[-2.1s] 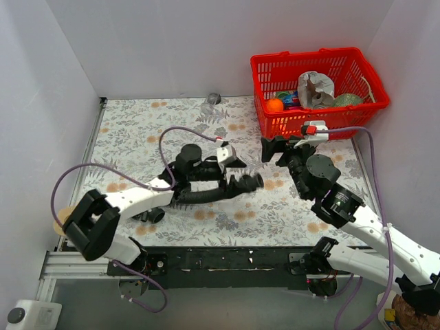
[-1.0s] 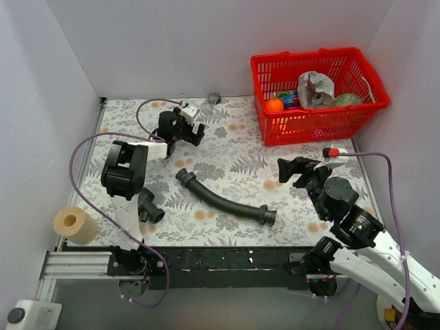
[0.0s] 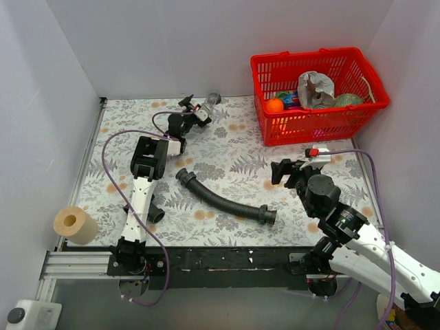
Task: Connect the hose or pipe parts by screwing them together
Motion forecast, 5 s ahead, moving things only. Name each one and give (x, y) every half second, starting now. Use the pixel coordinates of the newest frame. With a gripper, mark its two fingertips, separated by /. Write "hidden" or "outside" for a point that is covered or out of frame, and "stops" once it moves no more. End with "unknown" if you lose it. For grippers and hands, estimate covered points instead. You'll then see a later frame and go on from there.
dark grey corrugated hose: (224, 204) (224, 204) (224, 204) (224, 204) (224, 204) (223, 206) (220, 212) (214, 221) stops
clear elbow fitting with dark nut: (210, 104) (210, 104) (212, 114) (214, 125) (223, 151) (243, 188) (252, 199) stops
robot's left gripper: (193, 97)/(207, 110) (198, 90)/(211, 103) (208, 104)/(208, 104) (206, 121)/(206, 121) (211, 135)/(211, 136) (240, 181)/(240, 182) (239, 171)/(235, 194) (226, 138)/(226, 162) (248, 134)/(247, 157) (254, 189)/(255, 205) (255, 212)/(254, 228)
robot's right gripper: (272, 162)/(296, 161) (273, 161)/(292, 161) (275, 161)/(287, 161) (275, 162)/(284, 161) (280, 163)/(290, 164) (297, 173)/(305, 176) (292, 174)/(307, 180) (284, 181)/(303, 187) (284, 179)/(305, 186) (286, 180)/(307, 188) (289, 178)/(310, 186)

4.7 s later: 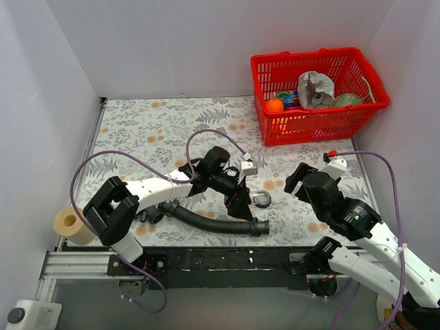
dark grey corrugated hose: (212, 223) (212, 223) (213, 223) (213, 223) (214, 222) (217, 212) (221, 170) (193, 158) (178, 166) (173, 176) (177, 178)
robot's left gripper: (251, 204)/(253, 219) (254, 215)/(255, 232) (253, 212)/(257, 229) (254, 216)/(257, 234) (257, 219)/(259, 232) (269, 204)/(271, 218) (238, 122)/(248, 139) (183, 104)/(200, 117) (163, 121)/(180, 138) (164, 133)/(179, 151) (170, 135)/(184, 154)
robot's right gripper: (287, 178)/(309, 186) (289, 178)/(311, 186) (292, 179)/(314, 187) (293, 179)/(315, 187) (296, 180)/(316, 188) (295, 184)/(315, 191) (279, 179)/(302, 189) (246, 181)/(263, 197) (237, 187)/(254, 203) (245, 197)/(263, 212) (250, 192)/(270, 205)

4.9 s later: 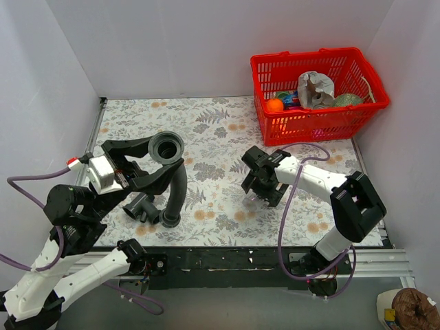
dark grey corrugated hose: (176, 178) (182, 179) (188, 188) (202, 204) (217, 206) (224, 201) (225, 199) stops
clear elbow fitting with dark nut: (257, 197) (261, 193) (257, 185) (234, 134) (220, 125) (218, 135) (214, 142) (211, 144) (214, 145) (218, 146) (216, 143)
robot's left gripper: (168, 135)/(182, 154) (176, 138)/(189, 158) (181, 146)/(192, 167) (205, 164)/(210, 183) (223, 164)/(225, 183) (225, 161)/(227, 181) (224, 160)/(225, 181) (221, 160)/(223, 181) (222, 160)/(224, 181) (226, 161)/(227, 182) (224, 155)/(227, 176)
robot's right gripper: (249, 192)/(269, 205) (256, 193)/(273, 203) (256, 189)/(269, 194) (215, 139)/(230, 132) (205, 138)/(217, 120) (207, 151)/(214, 129) (198, 157)/(204, 136) (199, 158)/(205, 137) (201, 159)/(207, 138) (206, 159)/(213, 140) (203, 154)/(212, 135)

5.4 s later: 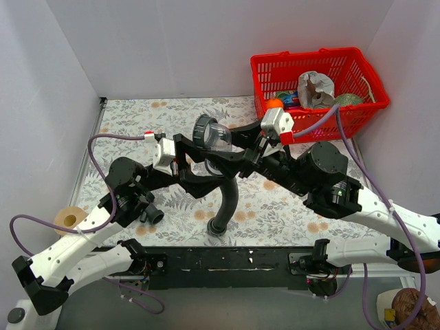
dark grey corrugated hose: (228, 195) (227, 196) (220, 196) (220, 196) (220, 196) (214, 190) (205, 179) (213, 193) (219, 215) (219, 220) (220, 220)
clear elbow fitting with dark nut: (213, 138) (214, 139) (218, 140) (219, 139) (220, 139) (213, 132) (245, 118) (234, 129) (214, 171) (220, 184) (220, 183)
robot's left gripper: (225, 154)/(229, 174) (225, 155)/(229, 175) (225, 156)/(230, 176) (224, 156)/(230, 174) (223, 154)/(229, 172) (216, 140)/(225, 159) (212, 133)/(223, 150) (220, 155)/(220, 182) (233, 187)/(221, 209) (229, 193)/(215, 215) (232, 193)/(219, 213)
robot's right gripper: (199, 152)/(210, 134) (200, 152)/(213, 135) (202, 153)/(219, 138) (205, 150)/(223, 139) (204, 148)/(225, 140) (199, 135)/(220, 129) (214, 141)/(237, 133) (227, 115)/(241, 87) (199, 198)/(193, 169) (208, 207)/(202, 179) (207, 200)/(204, 175)

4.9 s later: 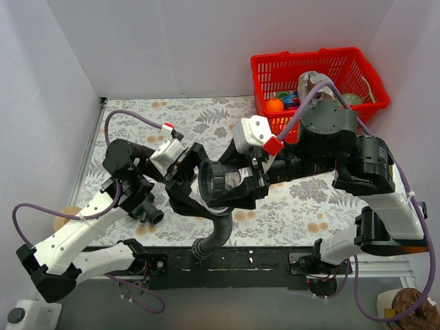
dark grey corrugated hose: (219, 223) (221, 217) (221, 214) (222, 211) (225, 208) (228, 204) (224, 199) (225, 196) (224, 191) (224, 188) (223, 188)
clear elbow fitting with dark nut: (219, 184) (223, 179) (228, 174) (232, 169) (231, 161) (229, 152) (233, 144) (235, 139) (235, 133) (235, 129) (239, 126)
robot's left gripper: (231, 194)/(218, 215) (234, 189)/(224, 209) (235, 184)/(225, 205) (235, 181)/(227, 202) (236, 174)/(229, 196) (237, 163)/(234, 184) (236, 156)/(236, 176) (235, 151)/(236, 172) (234, 145)/(236, 166) (235, 142)/(238, 163) (234, 139)/(238, 159)
robot's right gripper: (206, 202)/(202, 176) (209, 196)/(208, 171) (218, 194)/(217, 168) (214, 189)/(215, 164) (209, 181)/(213, 158) (207, 169)/(214, 147) (213, 161)/(221, 140) (214, 153)/(225, 135) (213, 145)/(227, 130) (215, 140)/(233, 128) (217, 132)/(237, 126)

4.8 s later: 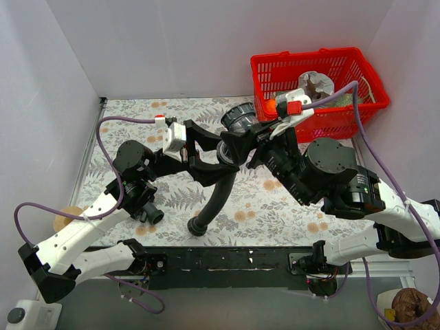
dark grey corrugated hose: (222, 188) (224, 187) (223, 184) (217, 172) (217, 163) (216, 161) (218, 176) (221, 195) (219, 197) (217, 198) (214, 199)
clear elbow fitting with dark nut: (239, 126) (239, 125) (240, 123) (224, 105) (210, 92) (207, 91) (216, 111) (228, 138) (226, 138) (224, 136) (222, 135)
robot's left gripper: (234, 141)/(238, 161) (234, 139)/(238, 159) (234, 138)/(239, 158) (230, 129)/(238, 149) (210, 104)/(223, 121) (208, 102)/(221, 118) (230, 139)/(232, 161) (233, 152)/(229, 175) (232, 160)/(224, 183) (228, 164)/(218, 188) (228, 155)/(221, 179)
robot's right gripper: (217, 135)/(236, 127) (218, 132)/(239, 129) (222, 132)/(244, 132) (218, 127)/(242, 126) (197, 134)/(232, 129) (205, 169)/(232, 140) (242, 141)/(271, 108) (234, 166)/(256, 126) (211, 184)/(227, 139) (198, 176)/(206, 142) (199, 165)/(204, 138)

